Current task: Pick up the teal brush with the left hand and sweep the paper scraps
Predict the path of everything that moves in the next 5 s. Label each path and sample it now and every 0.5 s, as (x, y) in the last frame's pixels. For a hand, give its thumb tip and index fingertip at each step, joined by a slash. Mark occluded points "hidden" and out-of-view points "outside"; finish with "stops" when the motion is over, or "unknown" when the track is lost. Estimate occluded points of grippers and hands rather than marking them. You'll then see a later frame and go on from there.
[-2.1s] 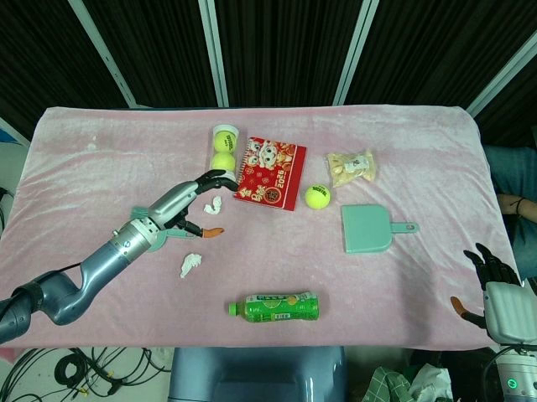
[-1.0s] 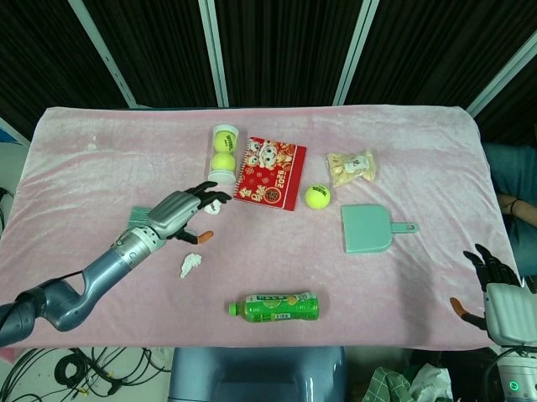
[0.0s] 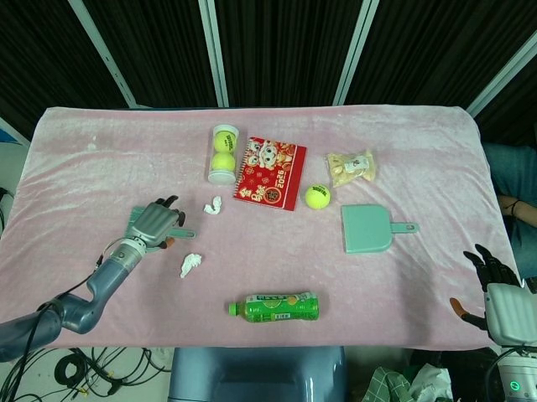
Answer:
teal hand brush: (155, 230) (155, 230) (153, 229) (150, 242) (154, 257) (163, 268) (193, 262) (231, 252) (237, 238) (219, 248) (228, 255)
elongated crumpled white paper scrap: (190, 265) (190, 265) (190, 265) (190, 265) (190, 265) (190, 265) hidden hidden (222, 263) (222, 263) hidden
left robot hand: (174, 240)/(181, 224) (181, 238)/(185, 226) (180, 238)/(184, 227) (175, 250)/(179, 238) (178, 262)/(181, 250) (186, 269)/(188, 257) (214, 261)/(216, 249) (247, 249)/(247, 236) (249, 238)/(249, 223) (232, 245)/(231, 232) (241, 251)/(241, 238)

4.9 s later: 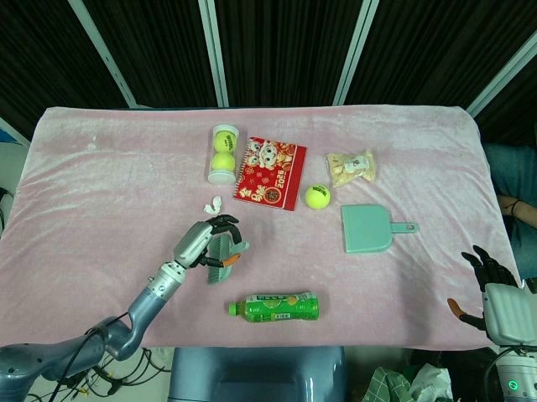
teal hand brush: (224, 256) (244, 249) (239, 230) (217, 210) (209, 209) (223, 212) (252, 211) (258, 207) (230, 214) (185, 216) (147, 229)
small curled white paper scrap: (213, 206) (213, 206) (213, 206) hidden hidden hidden hidden (258, 209) stops
left robot hand: (240, 254)/(240, 242) (246, 238)/(244, 222) (248, 226)/(246, 212) (235, 211)/(235, 198) (229, 209)/(231, 196) (243, 208)/(244, 195) (263, 196)/(261, 186) (266, 192)/(265, 184) (251, 213)/(254, 200) (211, 217)/(214, 205) (174, 231)/(177, 220)
right robot hand: (449, 299)/(462, 253) (448, 299)/(461, 253) (449, 300)/(462, 253) (451, 300)/(464, 254) (453, 300)/(468, 254) (456, 300)/(472, 254) stops

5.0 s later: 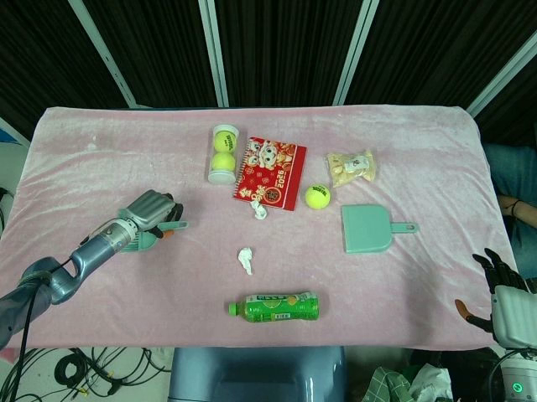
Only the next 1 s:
left robot hand: (174, 231)/(177, 220) (169, 239)/(191, 204) (159, 226)/(174, 179)

